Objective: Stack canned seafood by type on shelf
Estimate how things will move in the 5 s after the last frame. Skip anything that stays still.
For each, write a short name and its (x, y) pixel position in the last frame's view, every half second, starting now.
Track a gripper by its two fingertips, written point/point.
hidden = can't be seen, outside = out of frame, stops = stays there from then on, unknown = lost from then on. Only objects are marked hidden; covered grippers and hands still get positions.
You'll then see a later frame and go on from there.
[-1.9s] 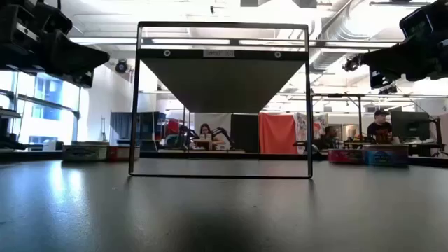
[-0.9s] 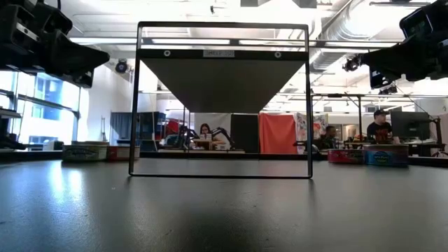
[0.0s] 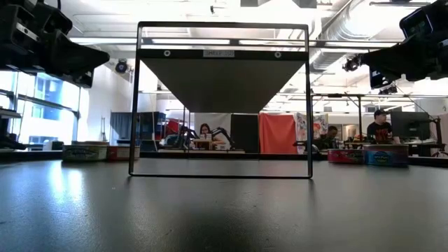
left gripper: (109, 56)/(107, 59) (109, 56)/(107, 59) (109, 56)/(107, 59) (93, 49)/(90, 52) (101, 30)/(98, 32) outside outside outside outside outside outside
right gripper: (361, 57)/(363, 62) (361, 57)/(363, 62) (361, 57)/(363, 62) (361, 57)/(363, 62) (361, 57)/(363, 62) (363, 55)/(366, 60) (378, 49)/(384, 52) outside outside outside outside

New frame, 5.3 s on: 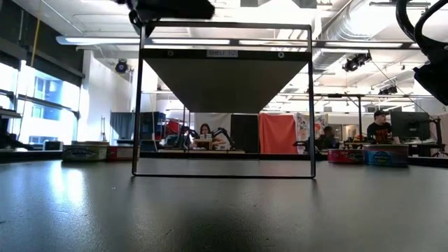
black metal frame shelf: (224, 98) (222, 102) (227, 107) stops
green seafood can: hidden hidden hidden hidden (242, 171) (233, 170) (227, 169) (224, 168) (207, 165) (171, 129) (151, 124)
left gripper: (214, 9)/(211, 16) (219, 29)/(216, 34) outside outside (129, 50)/(121, 59) (162, 70)/(156, 79) (191, 96)/(186, 104) (200, 133)/(195, 139) (188, 141)/(182, 148) (143, 140)/(139, 146) (119, 109)/(114, 114)
right gripper: outside outside outside outside (238, 161)/(249, 164) (311, 178)/(322, 181) (356, 188)/(369, 192) (301, 173)/(311, 178) (258, 154)/(266, 159) (196, 70)/(203, 76) (208, 31)/(214, 36)

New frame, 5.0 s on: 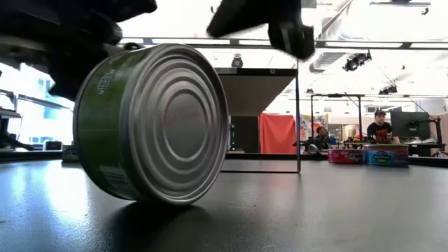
green seafood can: (151, 124) (170, 127) (189, 129) (207, 131) (220, 116) (228, 91) (236, 66) (244, 64) (252, 69) (283, 67) hidden
left gripper: (119, 109)/(114, 114) outside outside outside outside outside outside outside outside outside (143, 1)/(140, 5)
right gripper: (208, 31)/(214, 36) outside outside (225, 125)/(209, 112) (228, 111)/(215, 101) (231, 88)/(227, 83) (235, 65)/(238, 65) (242, 63)/(247, 64) (251, 67)/(255, 68) (287, 67)/(290, 66) (254, 76)/(260, 76)

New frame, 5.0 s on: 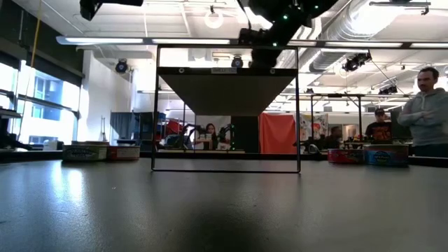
right gripper: (254, 76)/(260, 76) (243, 78)/(249, 78) (241, 78)/(246, 78) (236, 78)/(242, 78) (231, 74)/(237, 75) (242, 76)/(248, 77) (250, 80)/(256, 80) (246, 79)/(251, 79) (244, 79)/(249, 79) outside outside

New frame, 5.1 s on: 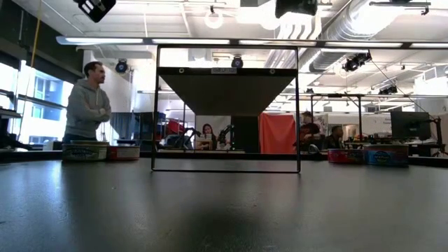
left gripper: outside outside (132, 9)/(129, 14) (133, 16)/(130, 21) (129, 23)/(126, 27) outside outside (148, 48)/(144, 54) (161, 72)/(156, 79) (175, 103)/(169, 111) (193, 165)/(187, 172)
right gripper: outside outside (361, 64)/(367, 66) outside outside outside outside (380, 57)/(386, 59) (357, 69)/(362, 72) (334, 91)/(340, 95) (311, 149)/(320, 154)

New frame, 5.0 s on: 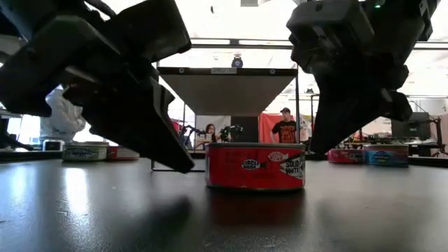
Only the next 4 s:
red tuna can: (255, 167) (255, 166) (252, 160) (240, 129) (231, 106) (233, 124) (249, 132) (268, 134) (287, 137)
left gripper: (193, 165)/(187, 172) (202, 170)/(197, 177) (202, 178)/(196, 186) (204, 179)/(198, 186) (213, 179)/(207, 186) (217, 166)/(211, 173) outside outside outside
right gripper: (311, 149)/(320, 154) (297, 165)/(304, 170) (295, 150)/(303, 154) (272, 90)/(281, 96) (231, 52)/(241, 57) (224, 71)/(233, 76) (250, 87)/(246, 88) (282, 99)/(262, 96) (314, 112)/(278, 103)

